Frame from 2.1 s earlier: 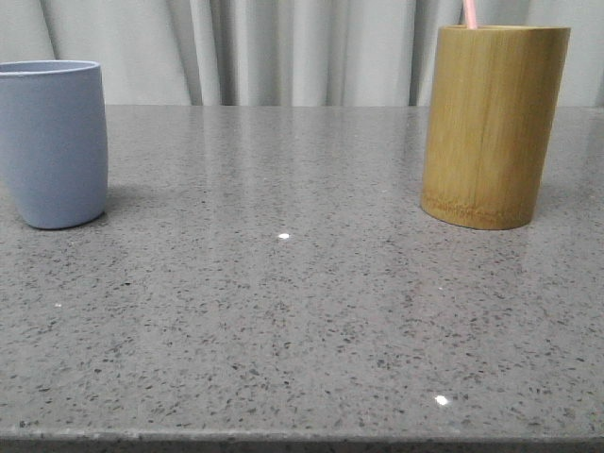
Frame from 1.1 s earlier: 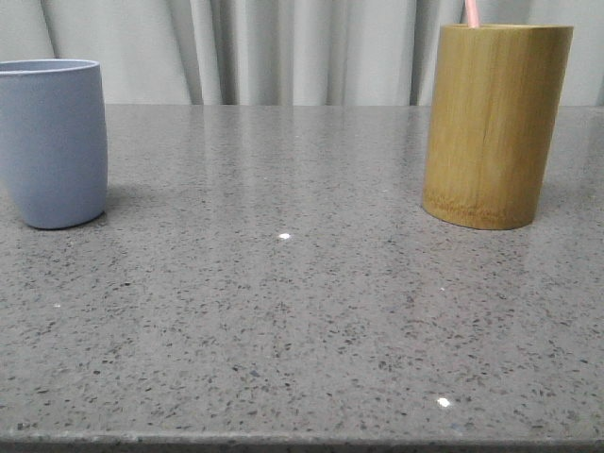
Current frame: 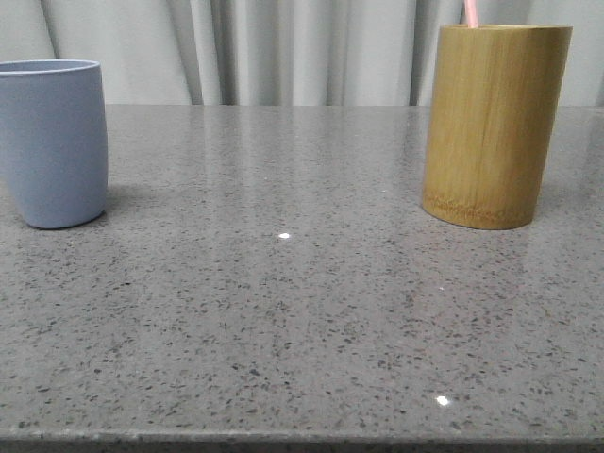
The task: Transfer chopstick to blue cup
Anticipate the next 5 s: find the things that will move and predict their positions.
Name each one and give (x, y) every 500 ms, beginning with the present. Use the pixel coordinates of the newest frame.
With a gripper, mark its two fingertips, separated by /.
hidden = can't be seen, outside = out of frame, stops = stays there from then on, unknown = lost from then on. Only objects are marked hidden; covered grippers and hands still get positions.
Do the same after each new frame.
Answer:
blue cup: (51, 143) (51, 143) (51, 143) (51, 143) (56, 140) (125, 112) (227, 118) (272, 135) stops
black gripper: outside outside outside (0, 115)/(40, 113) (0, 119)/(24, 116) (66, 94)/(80, 90) (172, 95)/(188, 92) (216, 112)/(245, 109) outside outside outside

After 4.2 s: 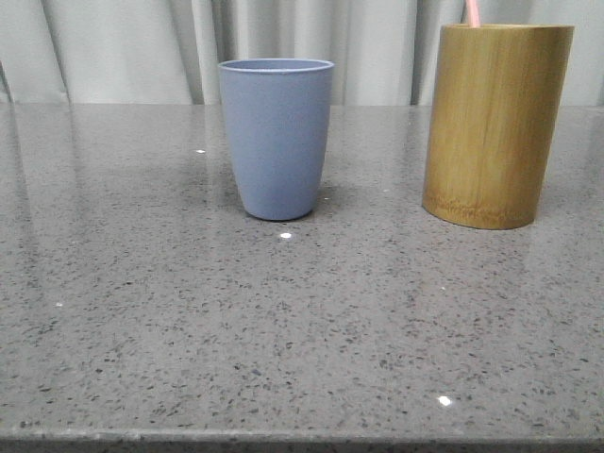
pink chopstick: (475, 42) (475, 42) (475, 42) (475, 42) (476, 42) (478, 41) (481, 34) (485, 13) hidden (278, 23) (265, 43)

